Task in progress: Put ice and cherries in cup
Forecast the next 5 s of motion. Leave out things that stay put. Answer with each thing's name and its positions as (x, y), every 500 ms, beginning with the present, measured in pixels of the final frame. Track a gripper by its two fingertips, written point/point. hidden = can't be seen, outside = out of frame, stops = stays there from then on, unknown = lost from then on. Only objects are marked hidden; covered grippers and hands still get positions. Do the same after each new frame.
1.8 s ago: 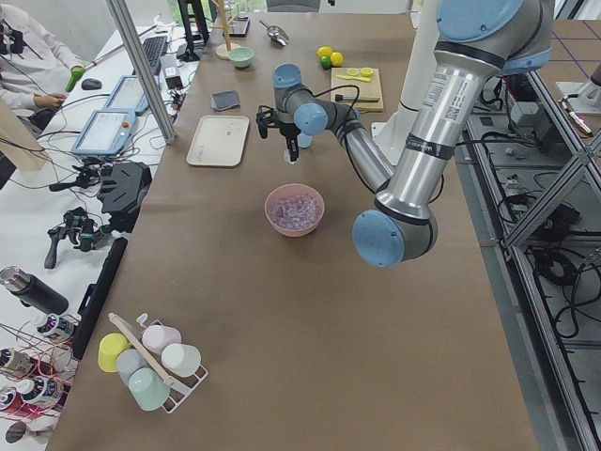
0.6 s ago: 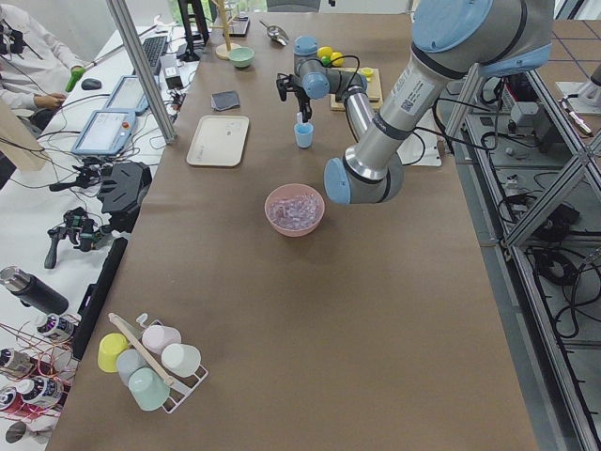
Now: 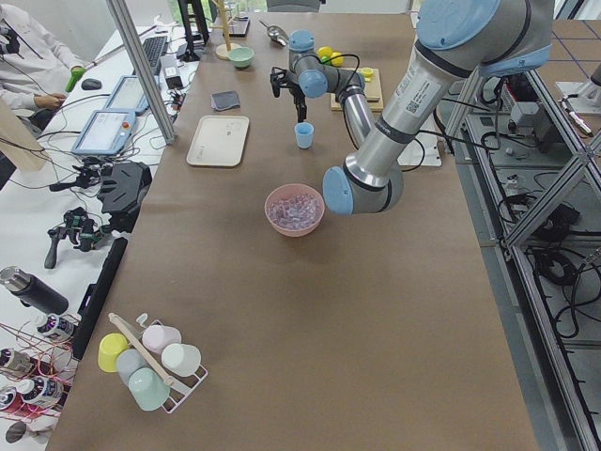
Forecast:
robot's left gripper: (301, 122)/(297, 105) (306, 126)/(302, 107) (306, 129)/(302, 110) (306, 130)/(302, 111) (305, 130)/(301, 111) (303, 128)/(298, 110) (302, 125)/(297, 107) (302, 125)/(297, 108) (302, 126)/(296, 109) (300, 125)/(294, 108) (289, 138)/(287, 121)
robot's right gripper: (326, 5)/(323, 2) (301, 23)/(299, 18) (292, 61)/(290, 52) (296, 72)/(294, 64) (293, 70)/(296, 63) (287, 70)/(294, 66) (286, 76)/(292, 72) (291, 77)/(296, 74) (295, 75)/(295, 75) (293, 73)/(293, 73) (286, 73)/(286, 73)

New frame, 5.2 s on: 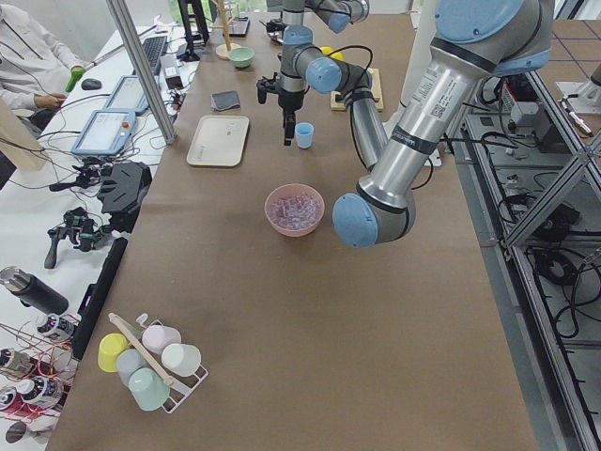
robot's left gripper: (287, 145)/(286, 129) (285, 152)/(285, 135) (286, 154)/(286, 136) (286, 153)/(287, 136) (286, 153)/(287, 136) (284, 154)/(284, 136) (260, 168)/(265, 149) (257, 240)/(268, 213) (266, 276)/(278, 244) (274, 285)/(283, 252) (274, 286)/(284, 253)
robot's right gripper: (290, 78)/(290, 78) (303, 94)/(303, 94) (303, 107)/(303, 107) (300, 115)/(300, 115) (296, 119)/(299, 117) (291, 102)/(298, 98) (279, 50)/(284, 42) (295, 8)/outside outside stops

